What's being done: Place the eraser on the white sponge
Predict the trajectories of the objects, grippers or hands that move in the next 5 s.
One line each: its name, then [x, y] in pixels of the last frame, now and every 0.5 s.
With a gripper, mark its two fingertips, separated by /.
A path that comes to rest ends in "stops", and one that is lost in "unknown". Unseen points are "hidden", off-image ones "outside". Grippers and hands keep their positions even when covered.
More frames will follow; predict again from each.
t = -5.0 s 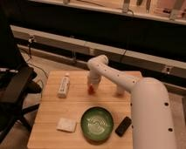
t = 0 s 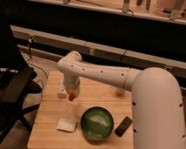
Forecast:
red eraser: [71, 97] [71, 99] [71, 101] [70, 103] [70, 105] [69, 107] [69, 109] [68, 111] [68, 113] [67, 115] [67, 117]
robot's right gripper: [73, 96]/[72, 96] [73, 98]/[72, 97] [72, 101]/[71, 100] [72, 103]/[71, 103] [72, 107]/[70, 106] [69, 109]/[68, 108] [69, 112]/[67, 111] [67, 114]/[66, 113] [67, 115]/[66, 114] [67, 115]/[66, 115] [68, 116]/[66, 116]

